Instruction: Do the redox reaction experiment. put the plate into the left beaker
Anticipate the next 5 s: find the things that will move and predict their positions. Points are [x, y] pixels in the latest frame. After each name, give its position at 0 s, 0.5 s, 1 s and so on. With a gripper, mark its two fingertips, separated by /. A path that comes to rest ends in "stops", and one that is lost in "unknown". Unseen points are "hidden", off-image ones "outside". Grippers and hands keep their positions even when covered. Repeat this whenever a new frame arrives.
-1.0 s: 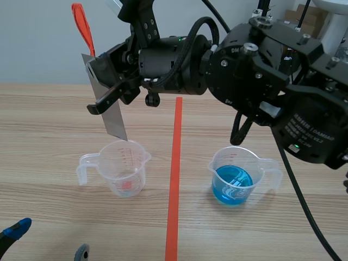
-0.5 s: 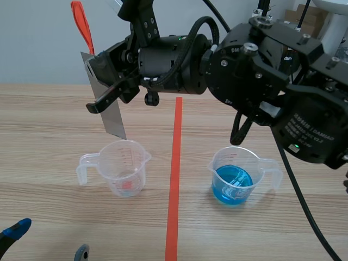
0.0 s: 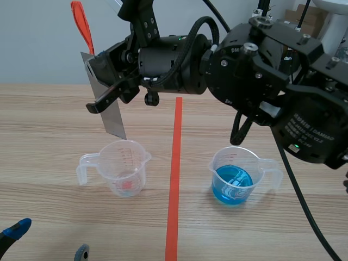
metal plate with red loop: [104, 95] [103, 94] [99, 97] [98, 102] [106, 112] [125, 124] [129, 137] [127, 145] [127, 144] [125, 150] [121, 154]
robot's right gripper: [96, 66]/[97, 66] [95, 64]/[96, 64] [92, 62]/[92, 61] [90, 69]/[91, 69] [101, 83]/[102, 83] [124, 97]/[124, 97] [126, 108]/[127, 108] [124, 122]/[124, 121] [123, 120]/[123, 120] [120, 126]/[120, 126] [106, 136]/[143, 106]

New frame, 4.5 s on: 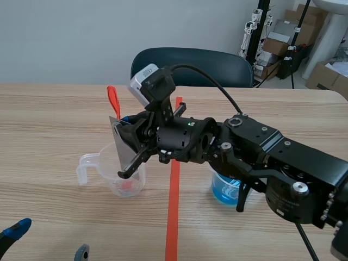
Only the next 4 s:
metal plate with red loop: [125, 150] [121, 154] [117, 158] stops
robot's right gripper: [120, 126]/[120, 126] [106, 136]/[143, 106] stops

